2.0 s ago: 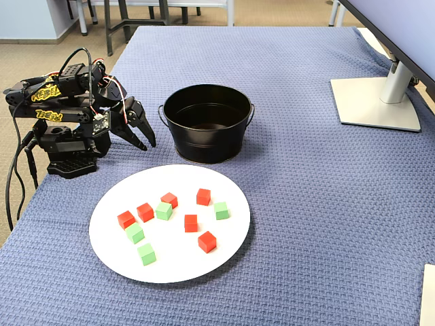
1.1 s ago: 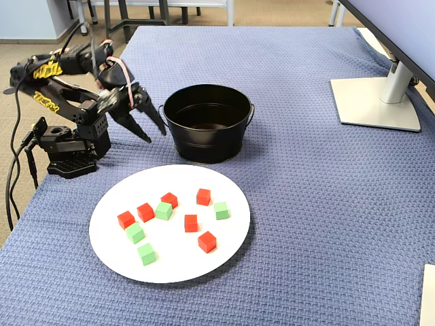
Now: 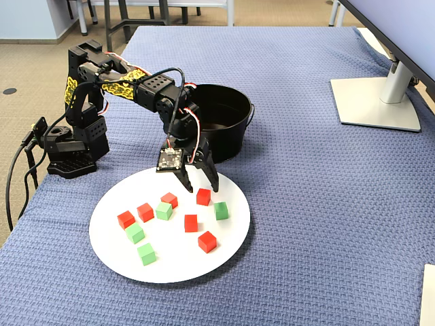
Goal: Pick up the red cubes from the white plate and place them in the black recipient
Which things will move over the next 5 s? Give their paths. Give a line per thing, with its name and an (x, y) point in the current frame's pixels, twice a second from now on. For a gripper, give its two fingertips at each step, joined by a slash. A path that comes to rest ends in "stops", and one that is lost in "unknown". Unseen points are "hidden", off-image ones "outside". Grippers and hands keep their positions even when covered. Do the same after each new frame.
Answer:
red cube: (203, 197) (203, 197) (201, 183) (206, 124) (207, 104) (209, 123) stops
red cube: (169, 200) (169, 200) (169, 200) (169, 200) (169, 200) (169, 200) (169, 200) (169, 200) (169, 200) (170, 197) (178, 169)
gripper: (196, 194)/(209, 193) (198, 203)/(209, 203) (198, 194)/(200, 194) (201, 131)/(204, 130) (204, 89)/(212, 84) (195, 133)/(216, 126) (175, 182)/(189, 184) (163, 185)/(173, 191) (162, 195)/(173, 203) (168, 201)/(171, 203) (173, 175)/(175, 175)

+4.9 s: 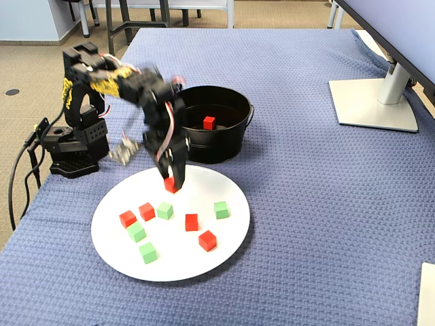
red cube: (172, 185) (197, 122) (207, 126) stops
red cube: (146, 212) (146, 212) (146, 212) (146, 212) (146, 212) (146, 212) (146, 212) (146, 212) (145, 214) (145, 215) (166, 152)
red cube: (127, 219) (127, 219) (127, 219) (127, 219) (127, 219) (127, 219) (127, 219) (129, 223) (128, 226) (127, 230) (127, 230)
gripper: (169, 186)/(171, 187) (197, 113)/(199, 112) (199, 94)/(216, 87) (172, 153)/(192, 146) (147, 176)/(163, 165) (139, 189)/(154, 179) (132, 210)/(147, 200) (133, 218)/(149, 208) (135, 222)/(147, 214) (139, 221)/(141, 219) (169, 144)/(171, 143)

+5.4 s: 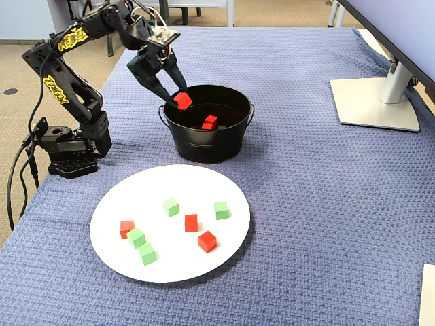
red cube: (183, 101) (187, 126) stops
red cube: (127, 230) (127, 230) (127, 230) (127, 230) (127, 230) (127, 230) (127, 230) (126, 229) (136, 212) (195, 133) (196, 123)
gripper: (179, 105)/(181, 103) (182, 96)/(190, 87) (167, 141)/(193, 129) (133, 188)/(152, 187) (122, 209)/(140, 208) (120, 225)/(138, 223) (119, 234)/(136, 232) (118, 235)/(128, 233) (124, 225)/(127, 225) (191, 135)/(193, 134) (193, 100)/(206, 85)

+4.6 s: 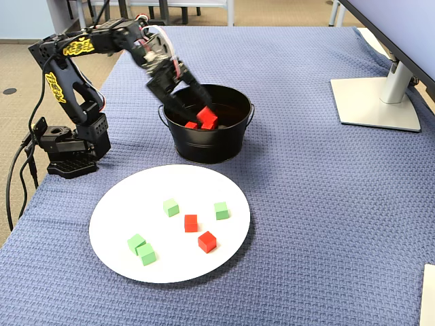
red cube: (207, 117) (193, 124) hidden hidden hidden hidden hidden hidden hidden (190, 127) (194, 124)
red cube: (191, 223) (191, 223) (191, 223) (191, 223) (191, 223) (191, 223) (191, 223) (189, 190) (186, 157) (191, 103) (223, 128)
gripper: (202, 123)/(204, 122) (192, 103)/(212, 83) (183, 171)/(205, 166) (188, 196)/(204, 196) (183, 215)/(197, 216) (183, 223)/(197, 222) (186, 226)/(198, 225) (185, 227)/(188, 227) (183, 169)/(185, 168) (190, 109)/(192, 108) (187, 119)/(210, 107)

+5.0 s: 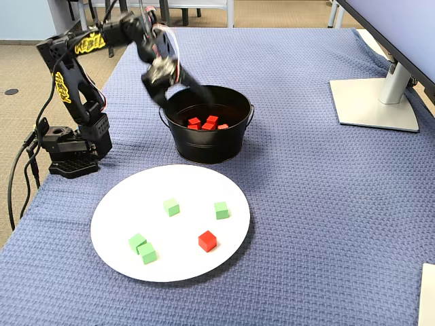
red cube: (207, 242) (207, 242) (207, 242) (207, 242) (207, 242) (207, 242) (205, 232) (198, 187) (203, 149) (209, 112) (206, 122)
gripper: (187, 119)/(210, 107) (174, 198)/(195, 193) (183, 221)/(199, 214) (189, 238)/(203, 231) (195, 248)/(209, 240) (203, 249)/(212, 243) (204, 246)/(207, 245) (191, 189)/(194, 187) (192, 109)/(194, 107) (201, 94)/(208, 89) (192, 105)/(203, 98)

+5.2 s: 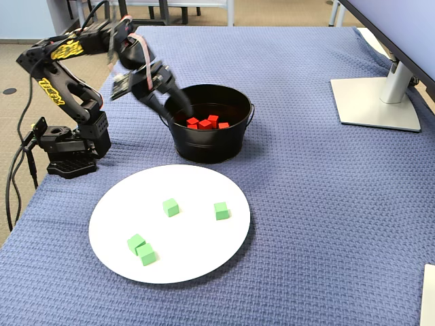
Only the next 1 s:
gripper: (178, 122)/(187, 118) (148, 147)/(151, 146) (144, 155)/(144, 155)

